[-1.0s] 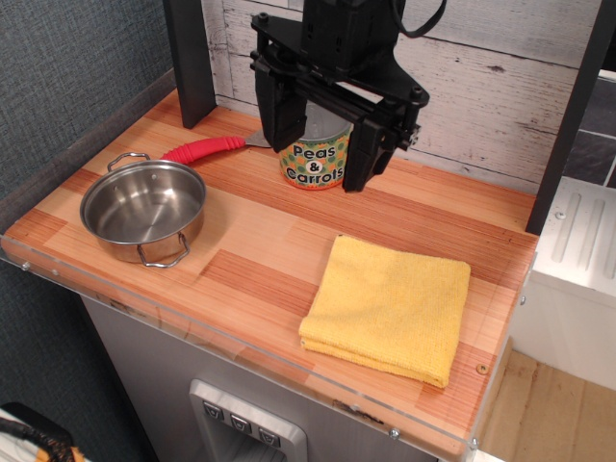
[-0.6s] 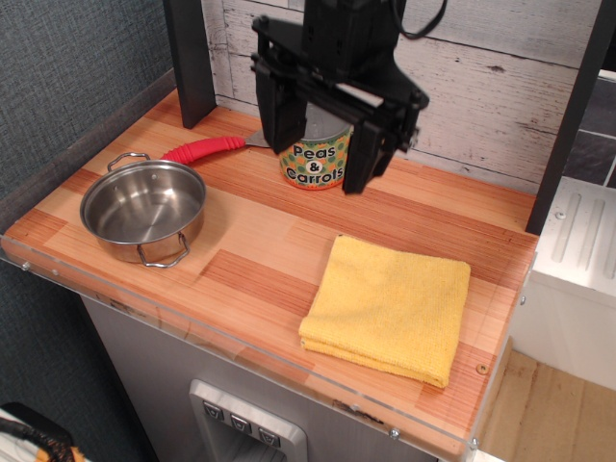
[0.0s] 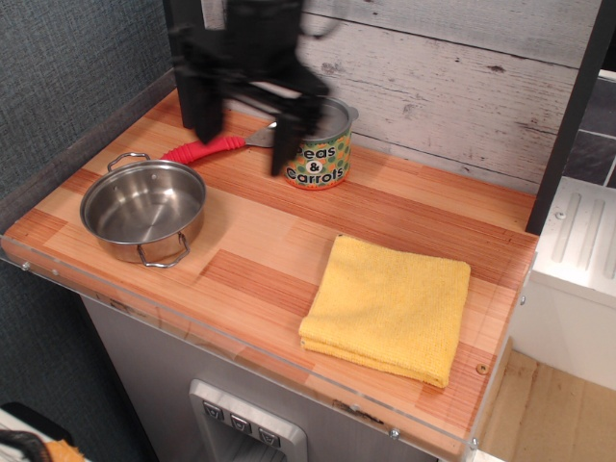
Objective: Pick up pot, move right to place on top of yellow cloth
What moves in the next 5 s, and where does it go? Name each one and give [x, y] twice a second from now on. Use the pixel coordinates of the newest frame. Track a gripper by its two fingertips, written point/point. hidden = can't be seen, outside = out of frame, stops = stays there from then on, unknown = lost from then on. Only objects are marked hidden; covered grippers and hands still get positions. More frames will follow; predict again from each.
small steel pot with two handles: [144, 210] [144, 210] [144, 210] [138, 210] [123, 212] [130, 180] [211, 163] [315, 213] [372, 263] [376, 280] [381, 288]
black robot gripper: [207, 141]/[277, 174] [159, 161]/[223, 183] [149, 207]/[210, 224] [162, 233]/[198, 244] [168, 235]/[181, 241] [181, 210]/[194, 217] [267, 195]/[278, 205] [369, 253]/[383, 263] [421, 309]/[436, 320] [421, 326]/[436, 337] [411, 314]/[446, 335]

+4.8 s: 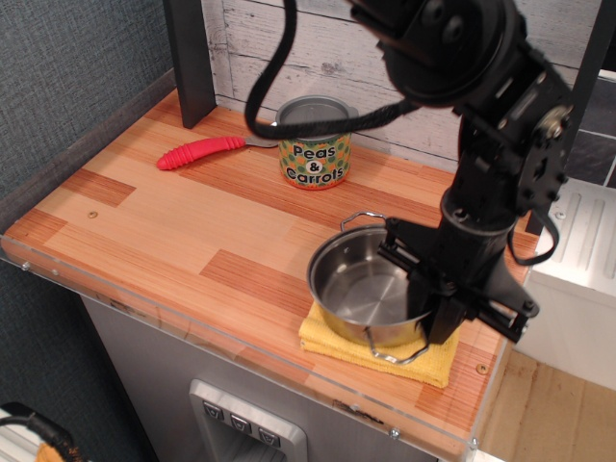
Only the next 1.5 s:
black robot gripper: [421, 332]/[437, 344] [397, 288]/[459, 322] [374, 241]/[453, 287] [346, 230]/[435, 283]

